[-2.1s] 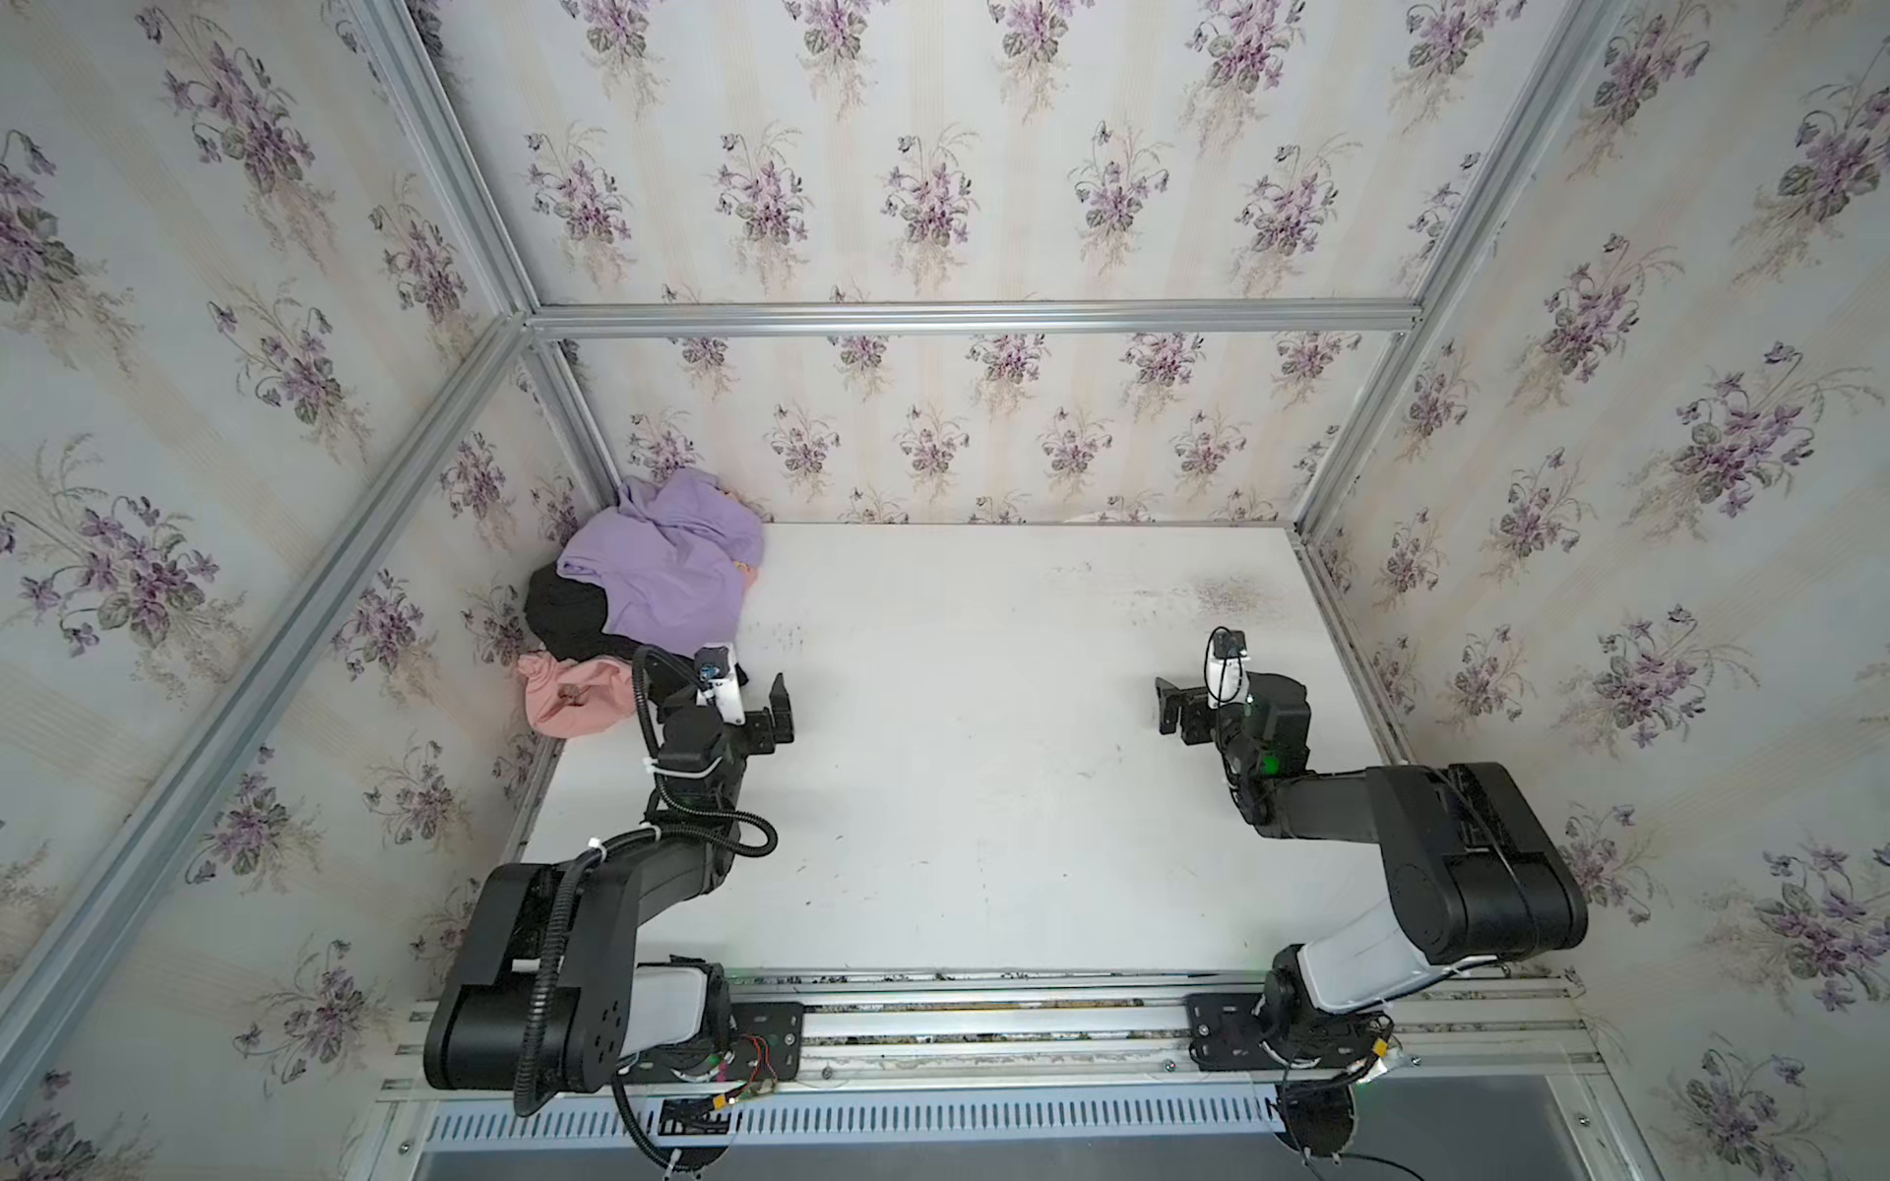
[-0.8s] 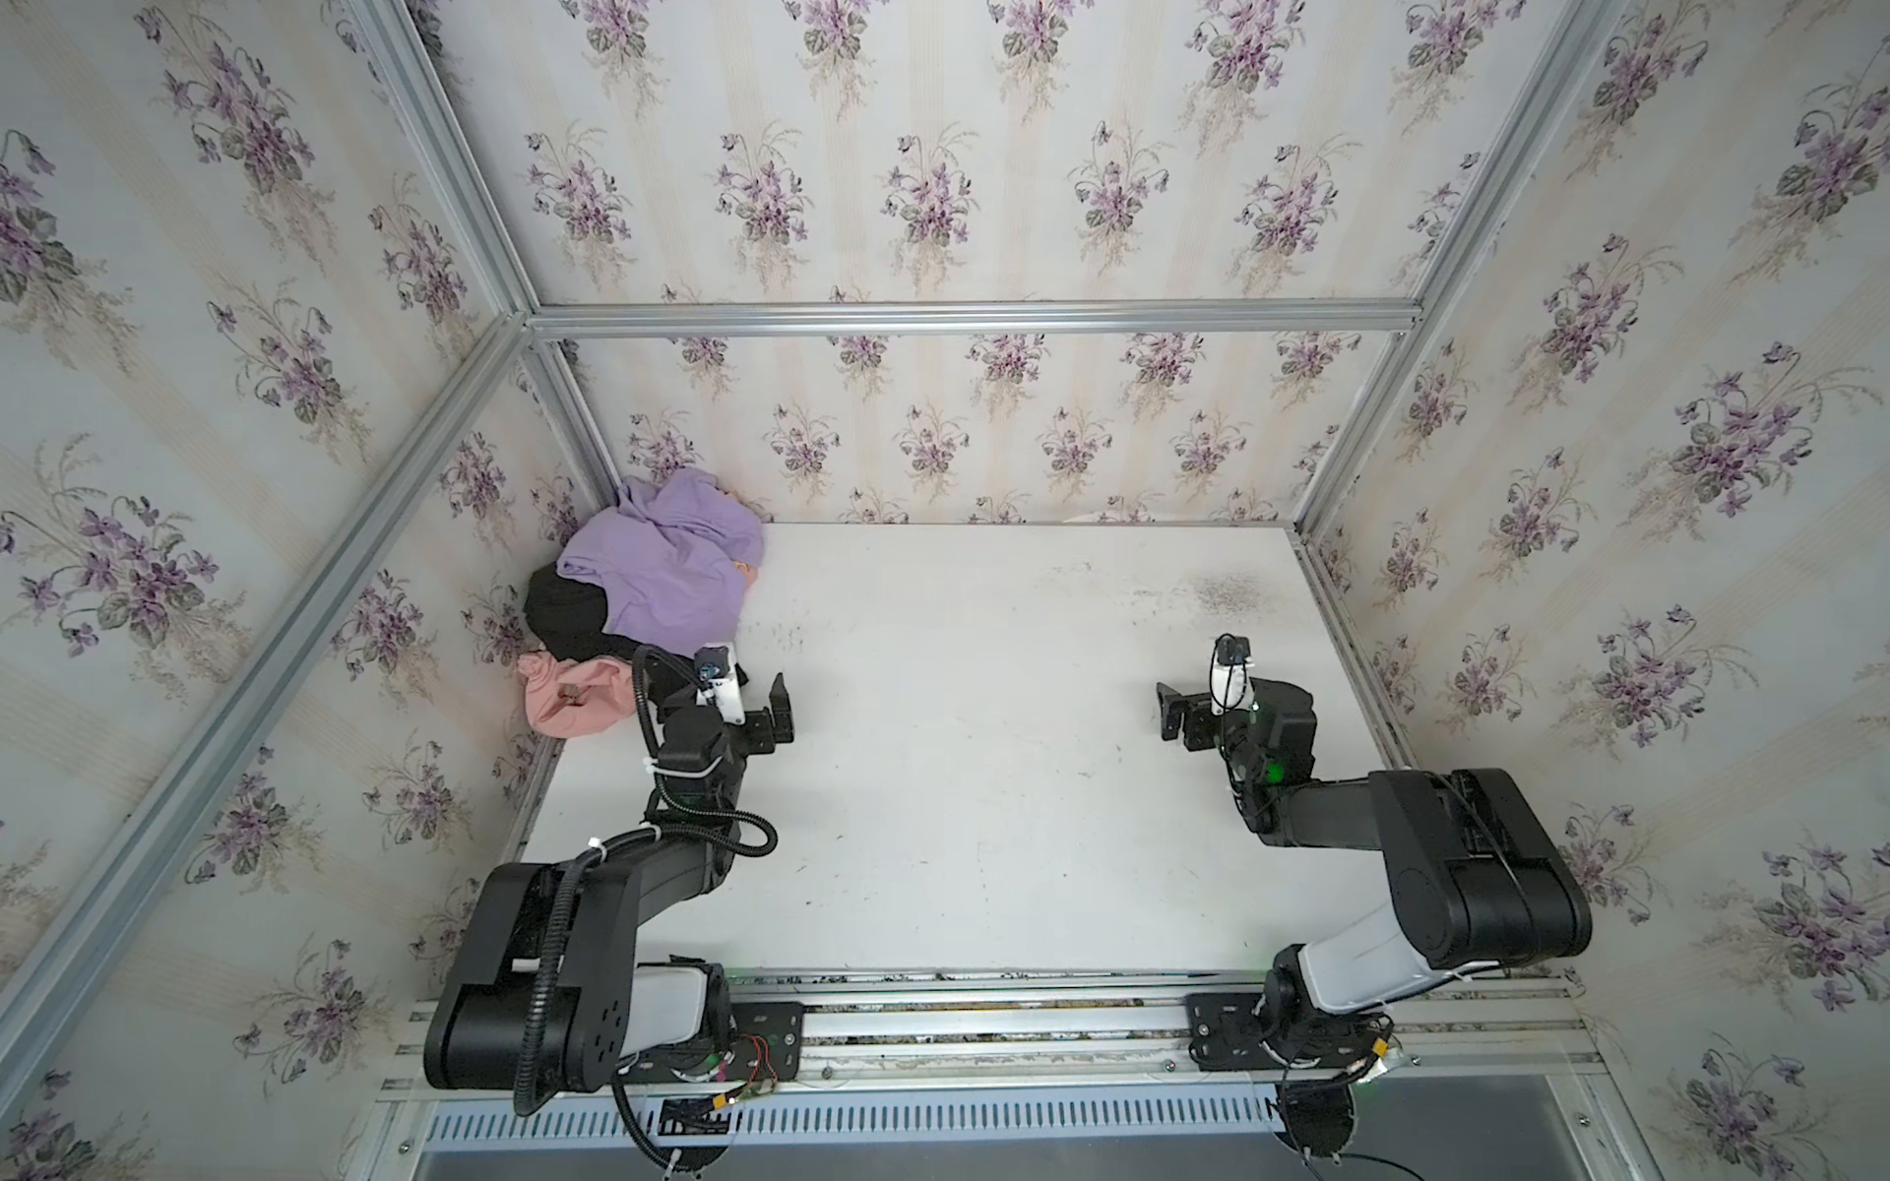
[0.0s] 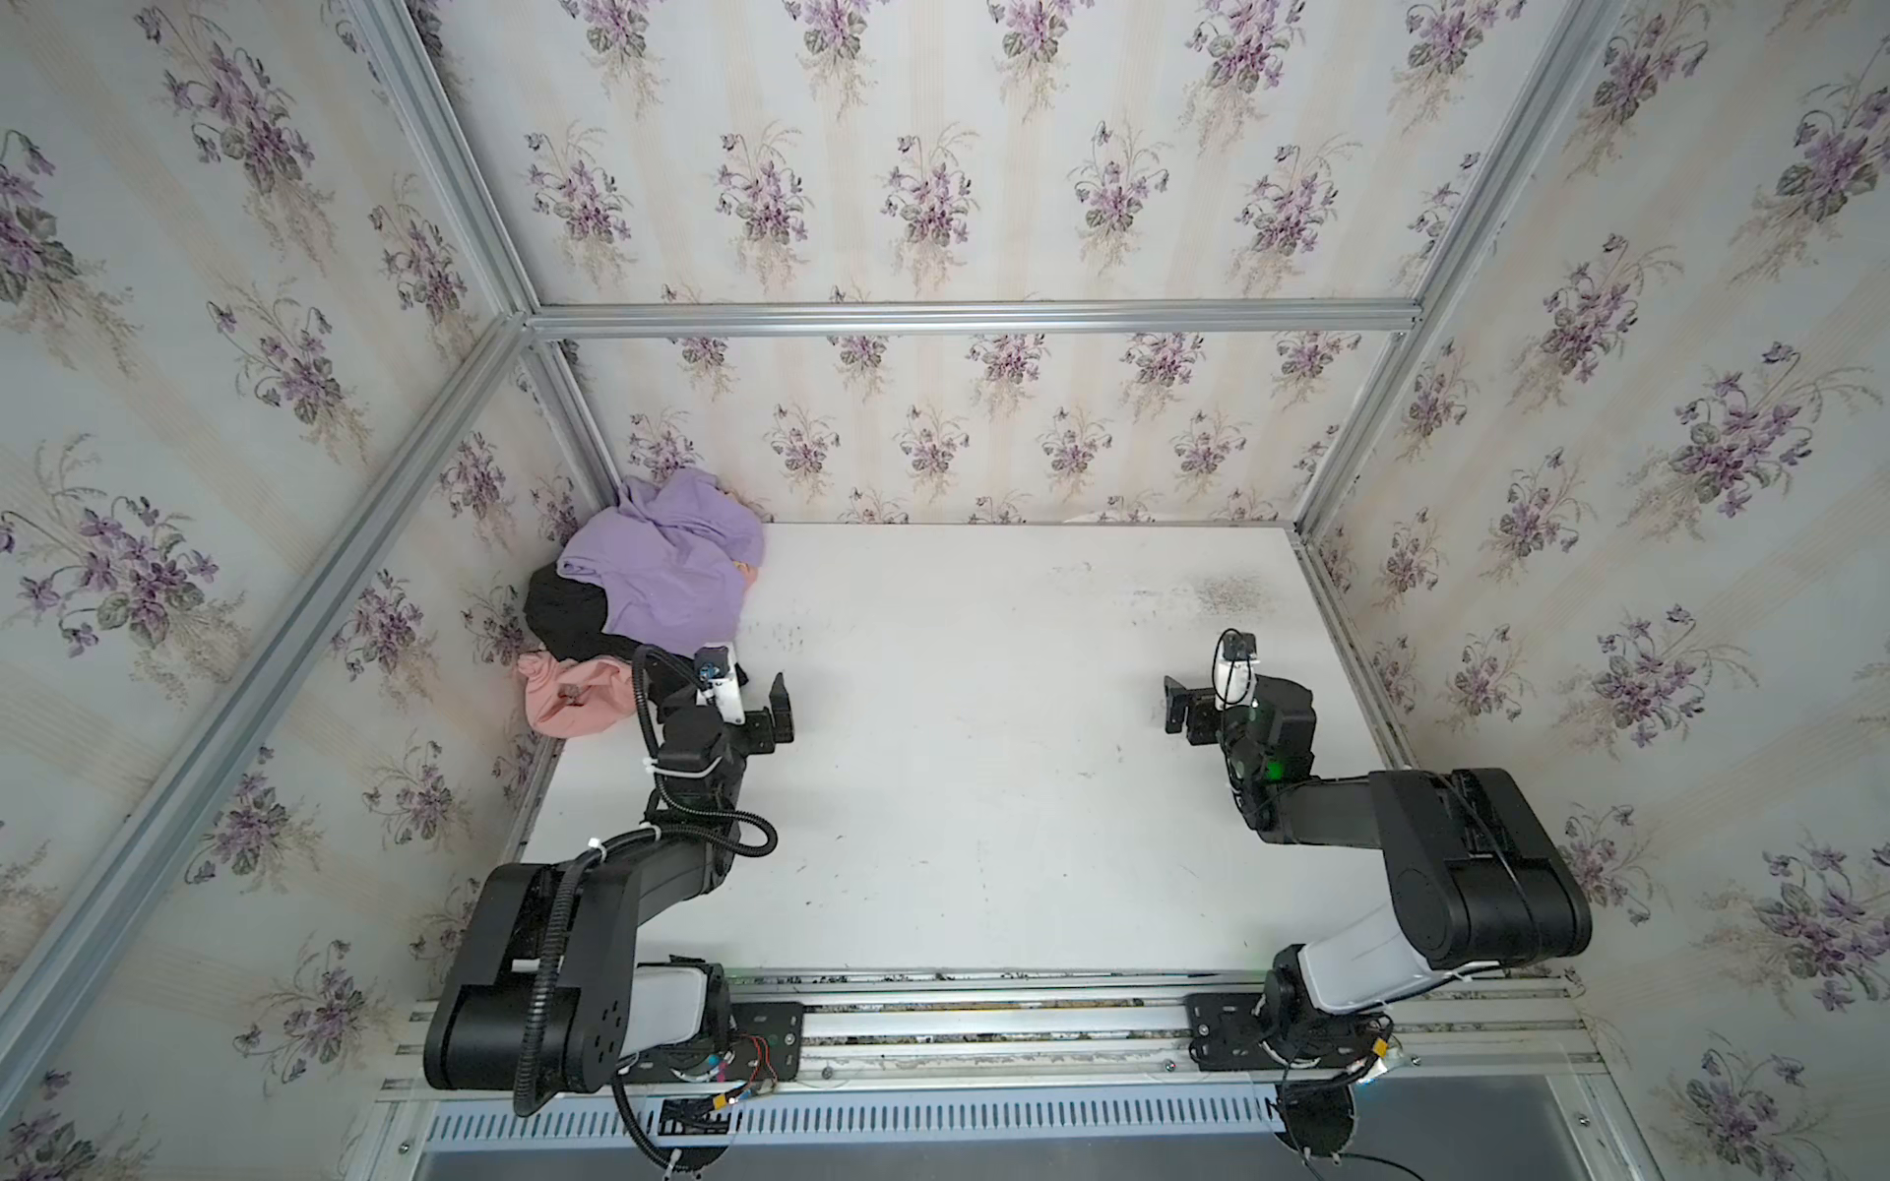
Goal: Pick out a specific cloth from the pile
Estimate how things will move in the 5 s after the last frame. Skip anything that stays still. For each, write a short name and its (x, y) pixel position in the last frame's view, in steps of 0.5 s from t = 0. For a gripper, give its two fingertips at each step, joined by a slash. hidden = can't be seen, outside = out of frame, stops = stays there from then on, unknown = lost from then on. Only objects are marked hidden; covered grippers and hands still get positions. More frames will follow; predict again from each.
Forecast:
left gripper: (656, 667)/(780, 673) (656, 667)/(780, 673) (656, 667)/(780, 673) (653, 665)/(777, 671) (639, 650)/(760, 647) (615, 631)/(721, 612) (595, 628)/(680, 599) (569, 616)/(645, 589) (555, 608)/(622, 582) (551, 608)/(607, 584) (552, 604)/(595, 585)
right gripper: (1163, 676)/(1252, 661) (1163, 676)/(1252, 661) (1163, 676)/(1252, 661) (1163, 677)/(1252, 663) (1150, 665)/(1241, 650) (1091, 653)/(1176, 625) (997, 673)/(1058, 616) (973, 663)/(1020, 607) (966, 655)/(1007, 602) stops

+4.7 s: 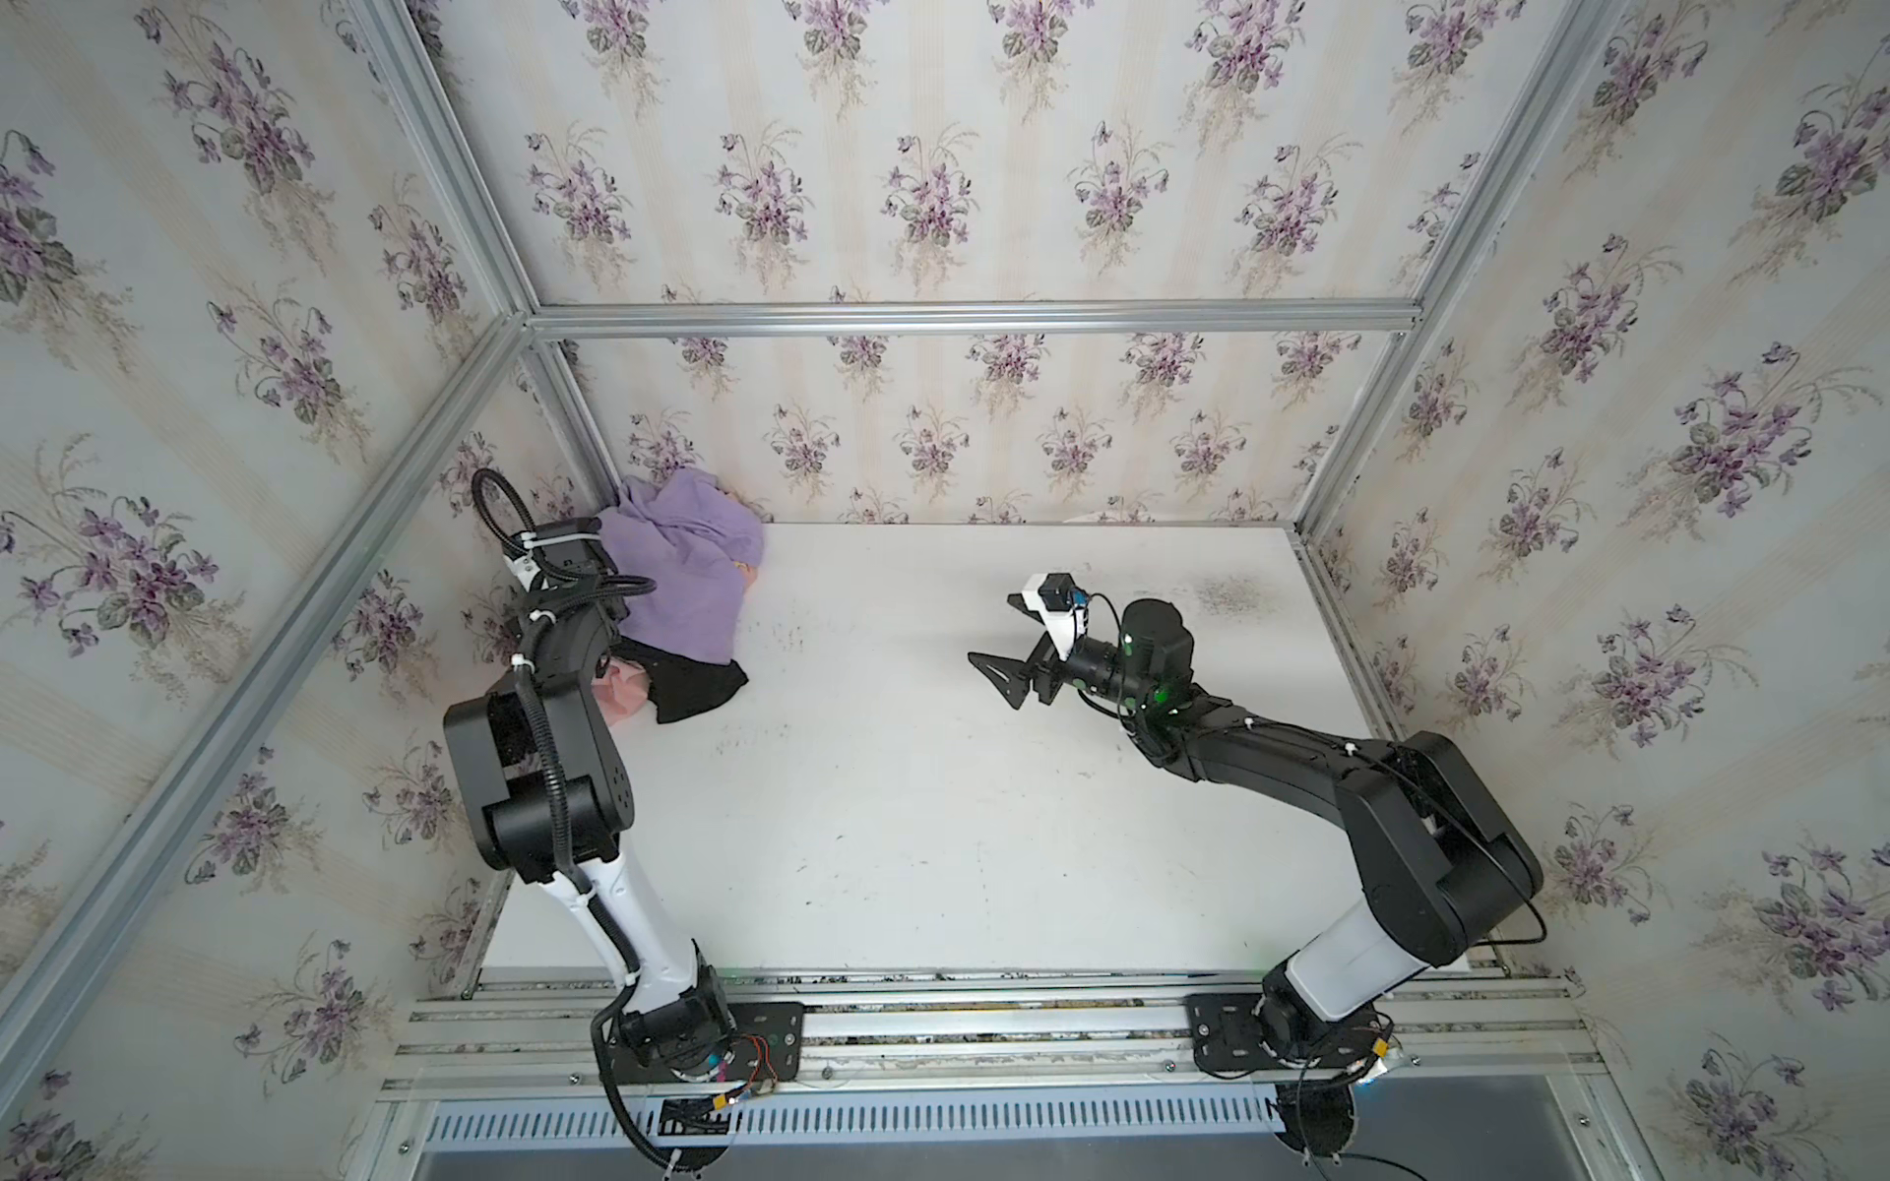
black cloth: (626, 638) (626, 639) (626, 641) (626, 644) (623, 642) (616, 638) (608, 632) (600, 628) (591, 623) (582, 615) (576, 602)
left gripper: (549, 608)/(602, 585) (554, 601)/(590, 585) (559, 593)/(580, 584) (560, 583)/(572, 580) (554, 570)/(566, 567) (547, 555)/(558, 553) (540, 544)/(552, 541) (532, 535)/(544, 532) (524, 526)/(536, 523) (514, 513)/(526, 510) (501, 496)/(512, 493)

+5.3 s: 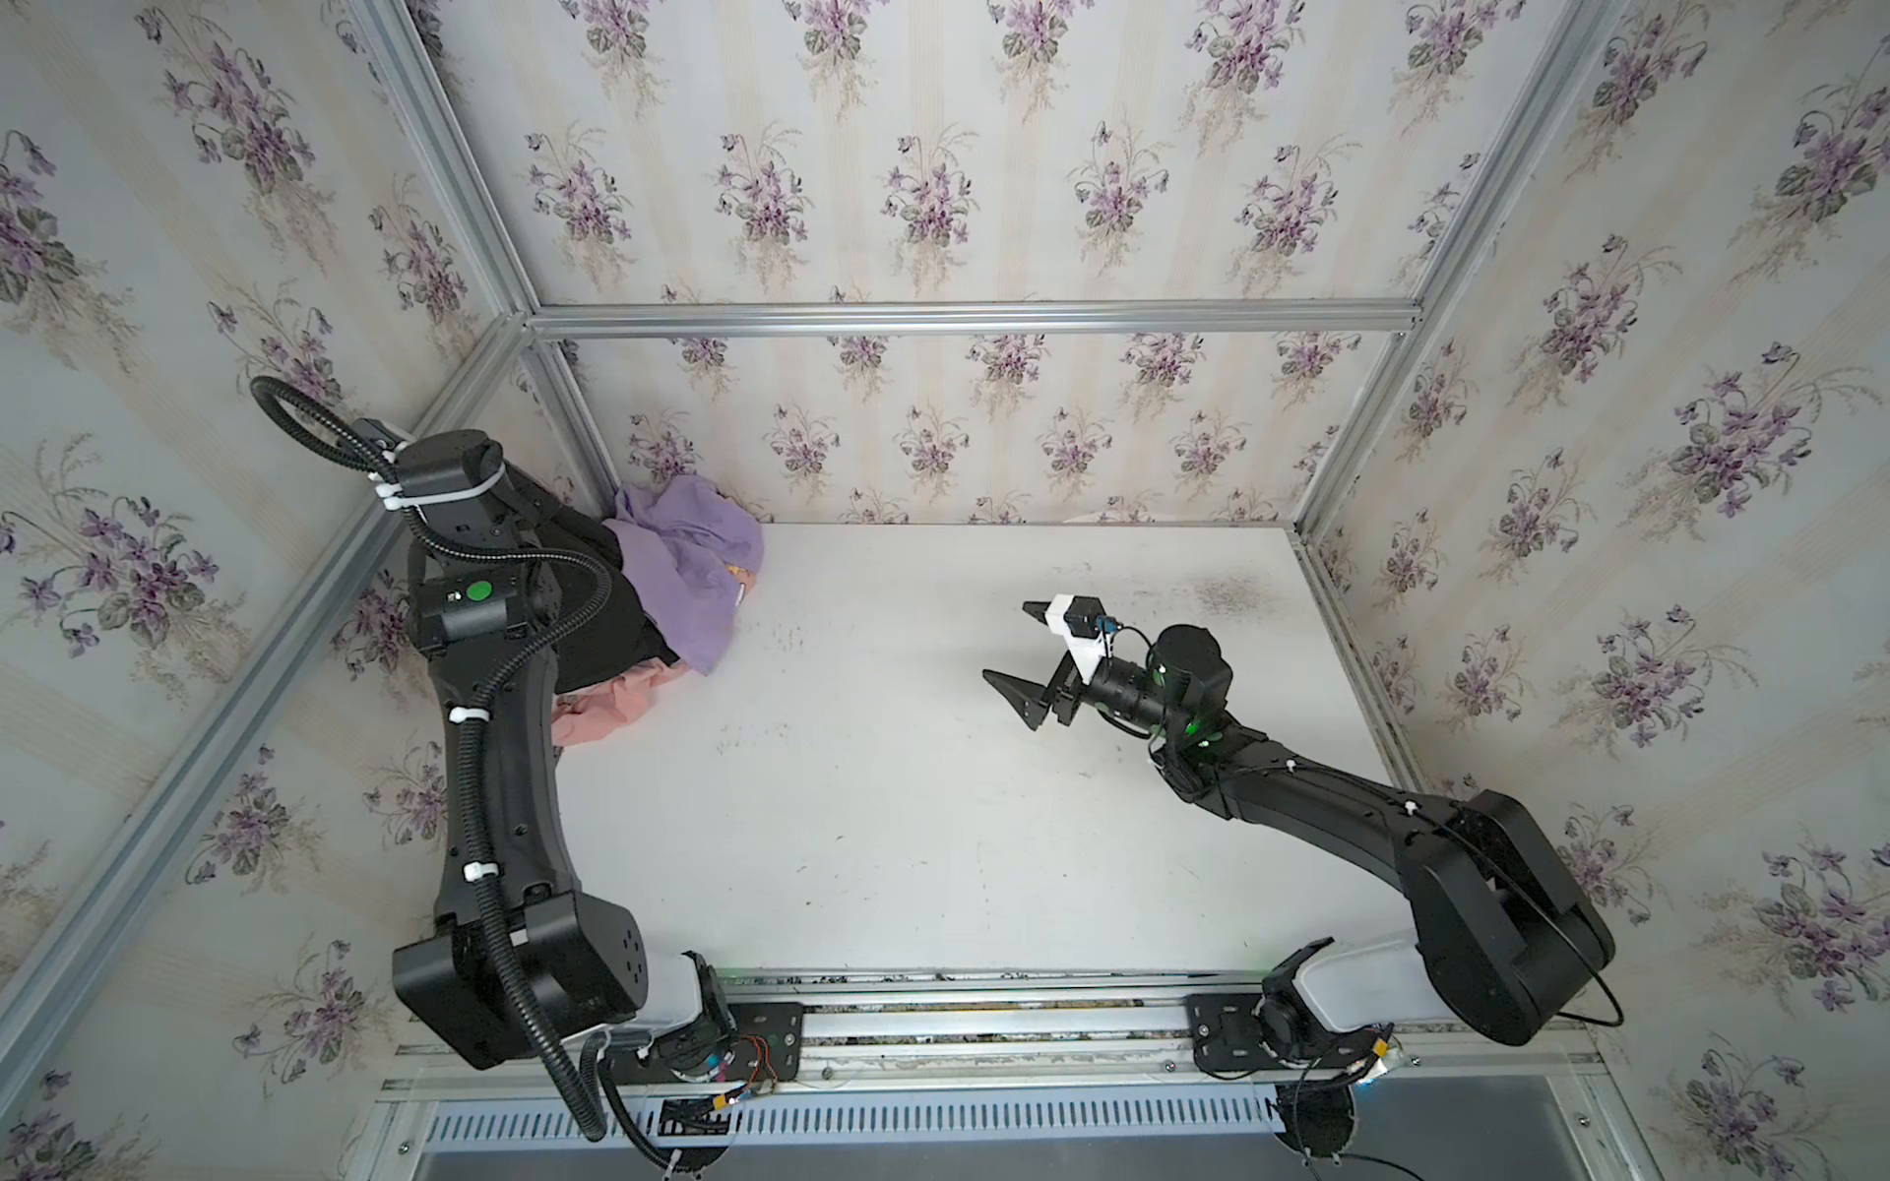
black cloth: (573, 593) (570, 585) (556, 575) (535, 555) (546, 528) (598, 503) (755, 488) (854, 522) (950, 567) (1011, 607) (1035, 638)
left gripper: (490, 484)/(502, 481) (467, 458)/(478, 455) (441, 430)/(453, 427) (399, 383)/(411, 380) (419, 339)/(432, 339) (493, 302)/(507, 306) (675, 292)/(689, 301) (826, 337)/(838, 345) (941, 397)/(951, 406) (1019, 449)/(1028, 458) (1055, 498)/(1064, 507)
right gripper: (983, 673)/(1022, 605) (983, 667)/(1022, 599) (983, 665)/(1022, 599) (983, 663)/(1025, 595) (986, 659)/(1028, 589) (991, 655)/(1033, 583) (1002, 655)/(1047, 580) (1020, 665)/(1068, 586) (1056, 681)/(1106, 593) (1078, 696)/(1134, 603) (1077, 702)/(1136, 610)

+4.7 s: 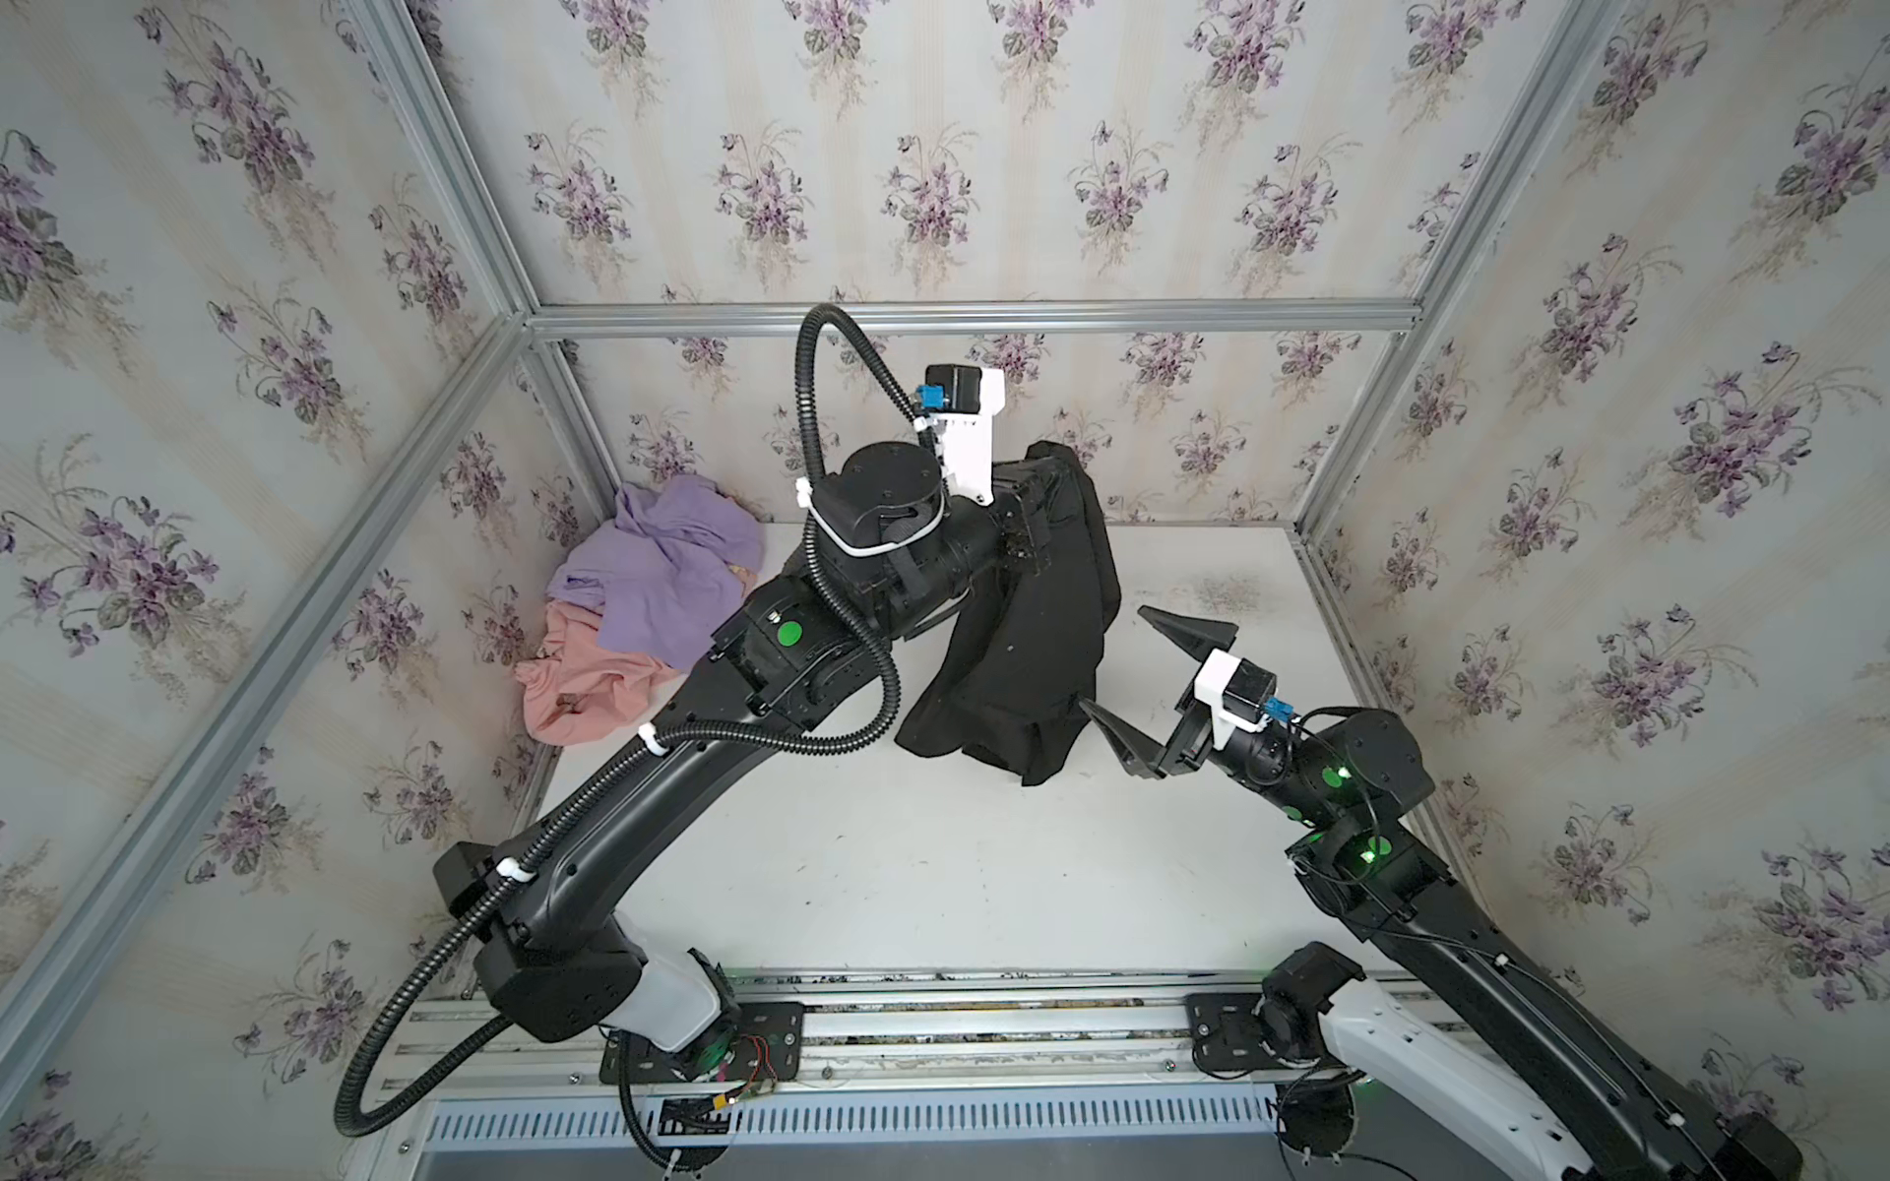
black cloth: (1025, 620) (1043, 650) (1030, 673) (1018, 689) (1008, 698) (998, 706) (991, 716) (991, 720) (997, 720) stops
left gripper: (1043, 466)/(1051, 475) (1063, 520)/(1072, 528) (1046, 555)/(1055, 562) (1031, 584)/(1040, 590) (1018, 600)/(1027, 606) (1005, 613)/(1014, 619) (1001, 626)/(1010, 632) (1014, 633)/(1023, 639) (1043, 635)/(1051, 641) (1064, 637)/(1073, 643) (1054, 651)/(1063, 657)
right gripper: (1081, 700)/(1140, 608) (1075, 703)/(1134, 611) (1060, 715)/(1111, 624) (1049, 729)/(1093, 641) (1045, 737)/(1087, 654) (1045, 734)/(1089, 660) (1041, 737)/(1087, 678) (1048, 740)/(1096, 689) stops

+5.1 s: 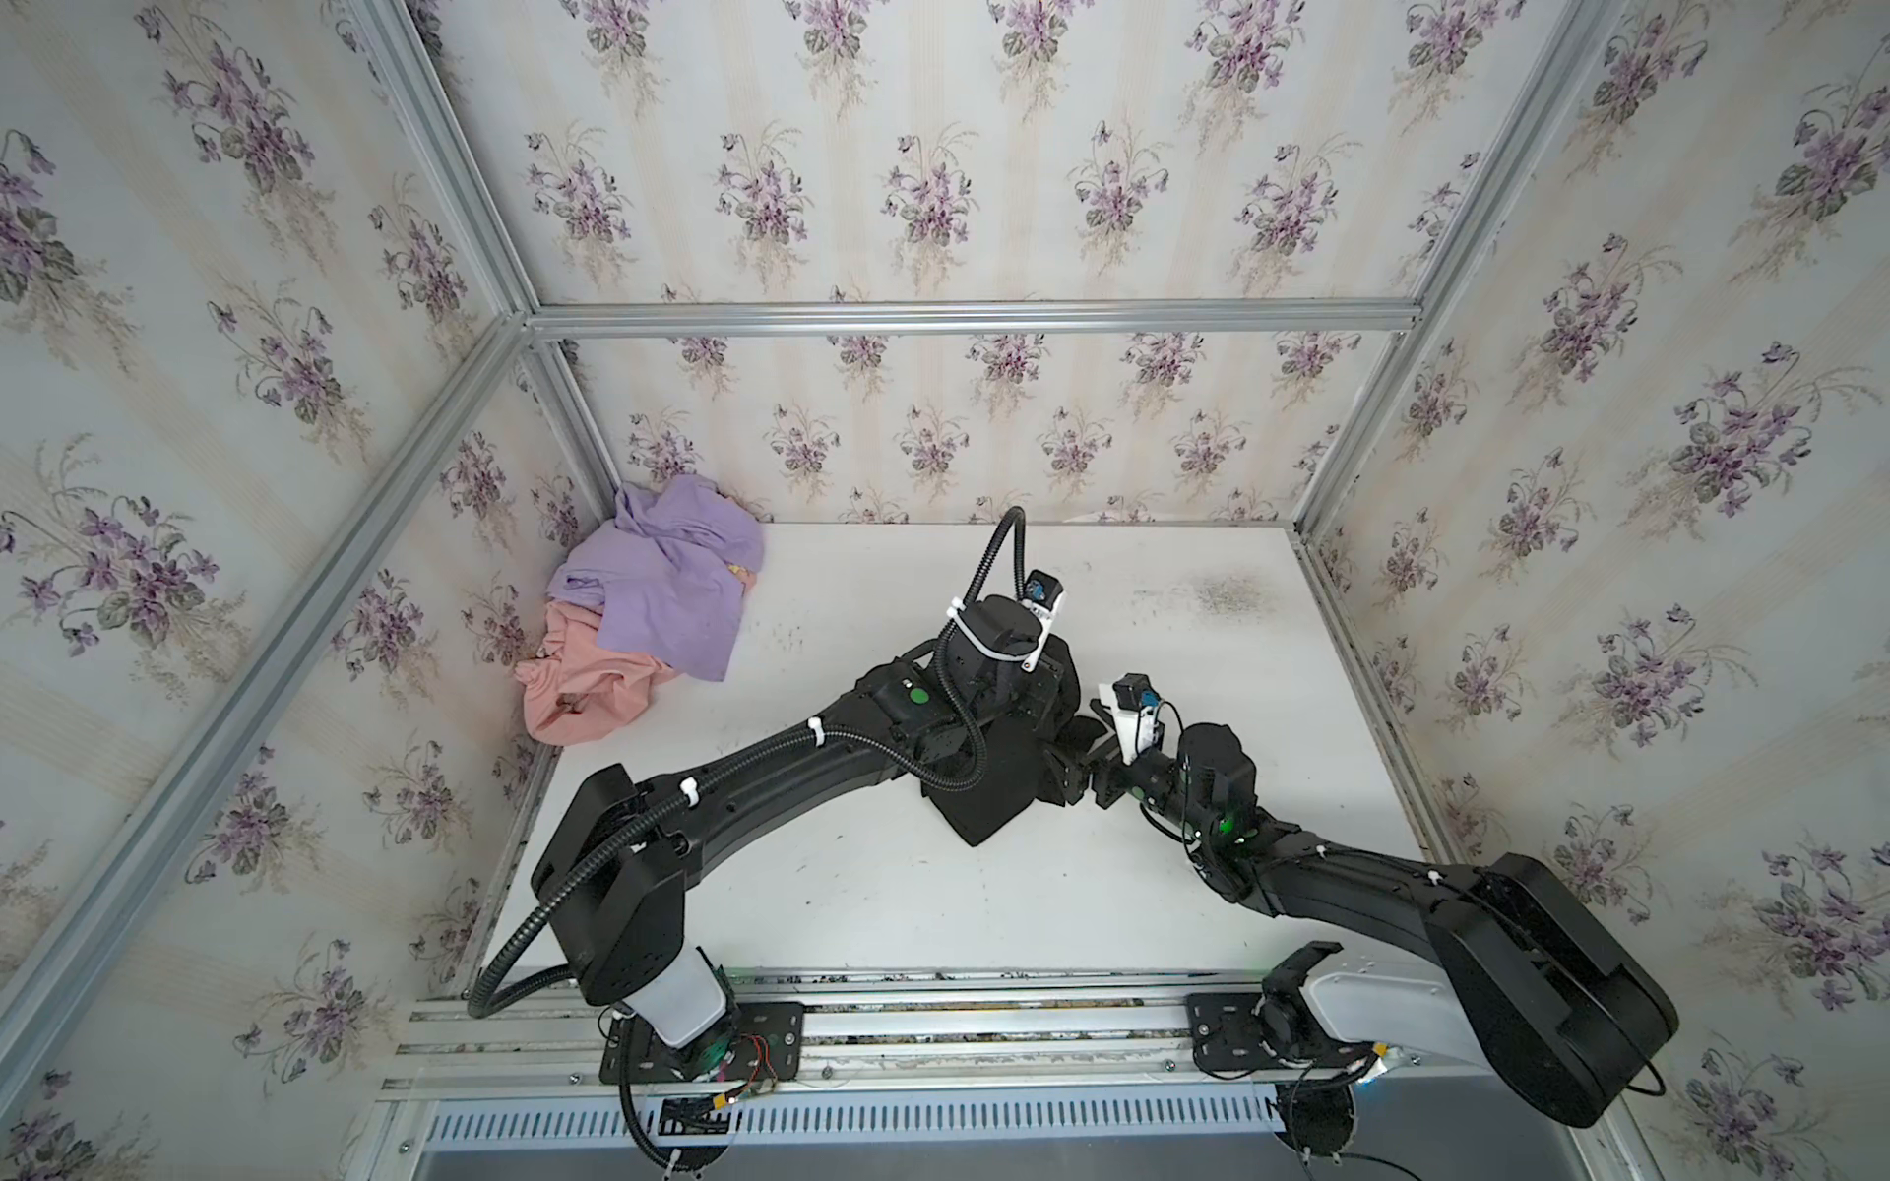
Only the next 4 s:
left gripper: (1048, 655)/(1057, 661) (998, 664)/(1010, 670) (1016, 650)/(1031, 658) (1001, 635)/(1048, 653) (972, 617)/(1036, 644) (862, 676)/(942, 694) (744, 681)/(844, 687) (654, 689)/(774, 689) (653, 672)/(777, 672)
right gripper: (1045, 750)/(1090, 703) (1043, 750)/(1087, 703) (1045, 744)/(1090, 700) (1054, 741)/(1101, 700) (1069, 723)/(1128, 682) (1110, 706)/(1187, 676) (1146, 686)/(1228, 671) (1175, 670)/(1261, 669) (1173, 670)/(1256, 659)

